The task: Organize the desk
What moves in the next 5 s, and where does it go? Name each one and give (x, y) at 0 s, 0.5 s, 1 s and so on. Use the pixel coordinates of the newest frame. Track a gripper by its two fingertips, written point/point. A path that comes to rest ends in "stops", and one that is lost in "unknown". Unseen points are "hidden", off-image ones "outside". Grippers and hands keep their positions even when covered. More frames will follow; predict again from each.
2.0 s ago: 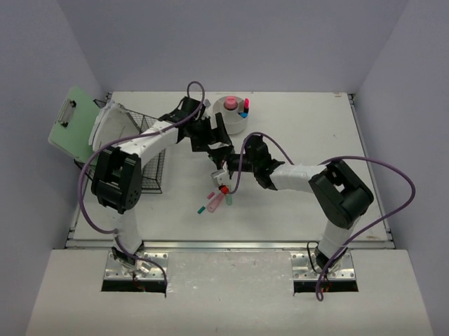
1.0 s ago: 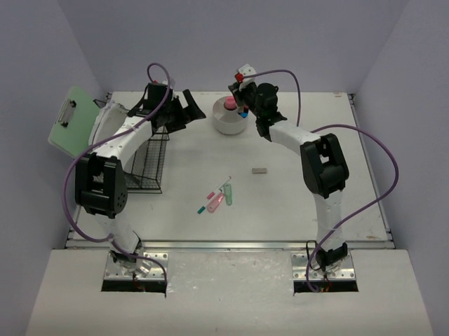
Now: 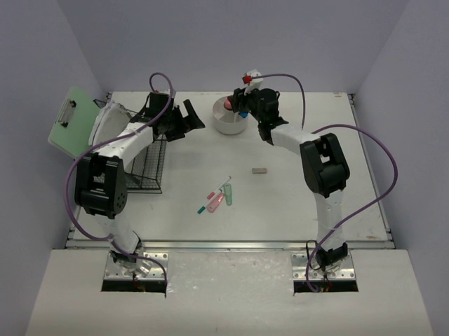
white pen with pink cap: (219, 188) (219, 188) (219, 188) (219, 187) (218, 179) (216, 171) (209, 153) (220, 165) (221, 163) (221, 127) (233, 101)
robot's left gripper: (186, 134)/(204, 126) (206, 150)/(219, 154) (218, 175)/(221, 177) (220, 178)/(223, 180) (220, 185)/(223, 187) (224, 177)/(224, 178) (215, 150)/(215, 150) (223, 162)/(224, 162) (218, 165)/(230, 162) (185, 122)/(202, 114) (179, 124)/(197, 118)
robot's right gripper: (229, 96)/(238, 92) (228, 100)/(241, 93) (247, 103)/(260, 93) (258, 114)/(271, 105) (259, 116)/(271, 106) (252, 128)/(259, 115) (230, 184)/(227, 169) (218, 191)/(212, 180) (208, 174)/(208, 173) (204, 116)/(204, 114) (225, 92)/(226, 91)

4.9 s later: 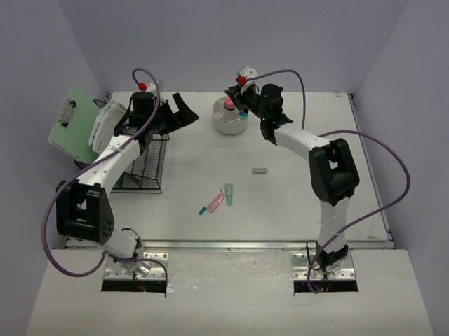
white pen with pink cap: (234, 100) (231, 108) (228, 114) (225, 119) stops
white pen with teal cap: (210, 202) (210, 202) (210, 202) (210, 202) (210, 202) (210, 201) (210, 200) (209, 182) (218, 167) (222, 166) (222, 169)
translucent green correction tape: (229, 195) (229, 195) (229, 195) (229, 195) (229, 195) (229, 195) (229, 195) (236, 194) (238, 194) hidden hidden
robot's left gripper: (179, 124)/(197, 117) (180, 126)/(198, 120) (180, 128)/(198, 121) (177, 140)/(197, 140) (201, 181)/(208, 187) (203, 204)/(207, 210) (203, 209)/(205, 212) (210, 189)/(210, 189) (220, 171)/(221, 171) (222, 175)/(222, 175) (221, 178)/(222, 178)
robot's right gripper: (226, 90)/(227, 89) (223, 92)/(224, 91) (220, 100)/(221, 99) (214, 110)/(229, 94) (233, 104)/(252, 85) (257, 141)/(274, 123) (259, 140)/(276, 122) (259, 140)/(268, 122) (234, 184)/(231, 173) (222, 195)/(219, 190) (218, 187)/(214, 183)

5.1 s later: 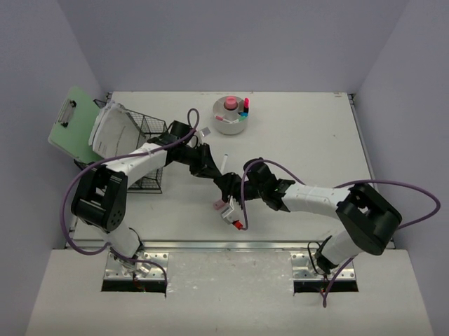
white pen with light green cap: (238, 120) (238, 120) (238, 120) (238, 120) (238, 120) (238, 120) (244, 114) (245, 112) (245, 110) (244, 105) (243, 103)
white pen with pink cap: (224, 120) (224, 120) (224, 120) (225, 120) (225, 120) (225, 120) (239, 117) (241, 117) (243, 115) (246, 111) (246, 109)
white pen with teal cap: (222, 169) (220, 163) (221, 141) (238, 83) (238, 94) (238, 106) (245, 105) (246, 105) (244, 104) (240, 101) (239, 99)
black highlighter with pink cap: (246, 106) (246, 106) (246, 106) (246, 106) hidden hidden (235, 97) (234, 97) (231, 97) (225, 97) (223, 98)
robot's left gripper: (221, 178)/(222, 178) (219, 174)/(220, 173) (190, 146)/(205, 138) (180, 151)/(198, 144) (181, 153)/(198, 145) (181, 155)/(198, 147) stops
robot's right gripper: (218, 187)/(214, 183) (211, 179)/(211, 179) (205, 139)/(205, 138) (231, 71)/(232, 70) (236, 84)/(237, 83) (239, 92)/(240, 92) (246, 87)/(247, 87) (247, 89)/(248, 89) (247, 92)/(248, 92) (238, 88)/(252, 87) (235, 88)/(250, 85)

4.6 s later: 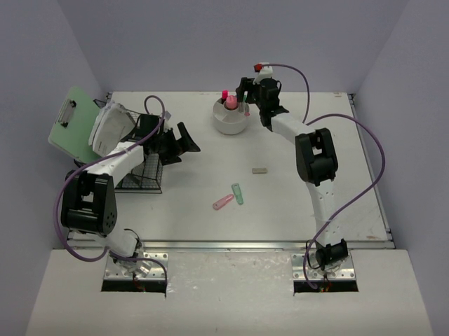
translucent green correction tape: (238, 194) (238, 194) (238, 194) (238, 194) (239, 194) (240, 188) (237, 157) hidden hidden hidden hidden
robot's left gripper: (182, 159)/(199, 150) (179, 156)/(196, 149) (160, 146)/(183, 146) (150, 148)/(174, 147) (149, 148)/(173, 146) (149, 150)/(173, 148) (150, 150)/(173, 148) (150, 150)/(174, 148) (151, 149)/(175, 147) stops
robot's right gripper: (237, 88)/(252, 87) (236, 86)/(251, 82) (248, 117)/(255, 110) (237, 189)/(251, 180) (232, 186)/(244, 182) (237, 186)/(238, 186) (233, 149)/(236, 148) (230, 92)/(233, 91) (231, 92)/(234, 91) (233, 101)/(238, 99) (222, 112)/(238, 98)

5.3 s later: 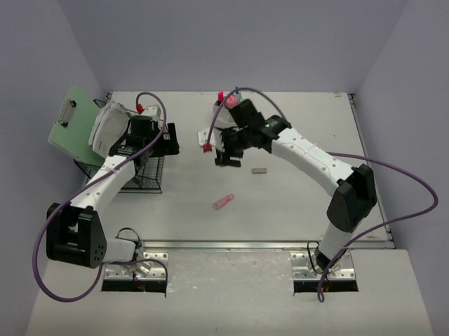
translucent pink correction tape: (223, 202) hidden (225, 201) (230, 198) (248, 111) (247, 94) (238, 103) (237, 115) (234, 118) (234, 118) hidden
robot's left gripper: (154, 147)/(178, 147) (155, 140)/(178, 138) (153, 142)/(176, 139) (153, 143)/(175, 139) (153, 139)/(175, 133) (154, 135)/(174, 128) (153, 137)/(173, 129) (153, 137)/(173, 129) (155, 137)/(175, 133) (158, 138)/(179, 136) (158, 140)/(179, 138)
robot's right gripper: (220, 165)/(217, 147) (232, 216)/(223, 198) (225, 216)/(218, 200) (221, 208)/(220, 206) (238, 106)/(240, 104) (237, 86)/(240, 85) (237, 96)/(240, 95) (227, 108)/(244, 103) (232, 122)/(240, 105) (257, 176)/(257, 162) (258, 174)/(258, 165)

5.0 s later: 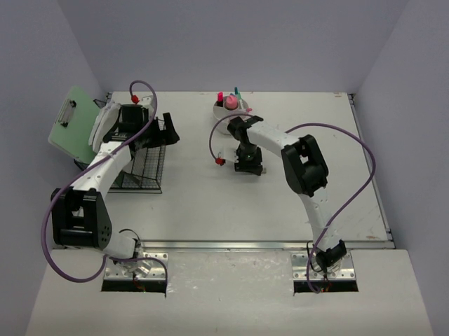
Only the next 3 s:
robot's left gripper: (158, 140)/(179, 138) (157, 140)/(179, 138) (157, 136)/(178, 133) (156, 135)/(178, 132) (156, 135)/(178, 132) (156, 135)/(178, 132) (156, 128)/(178, 127)
robot's right gripper: (259, 175)/(258, 166) (258, 175)/(258, 175) (217, 108)/(218, 107) (214, 108)/(215, 107) (217, 107)/(217, 106) (215, 115)/(224, 103) (215, 102)/(233, 84)

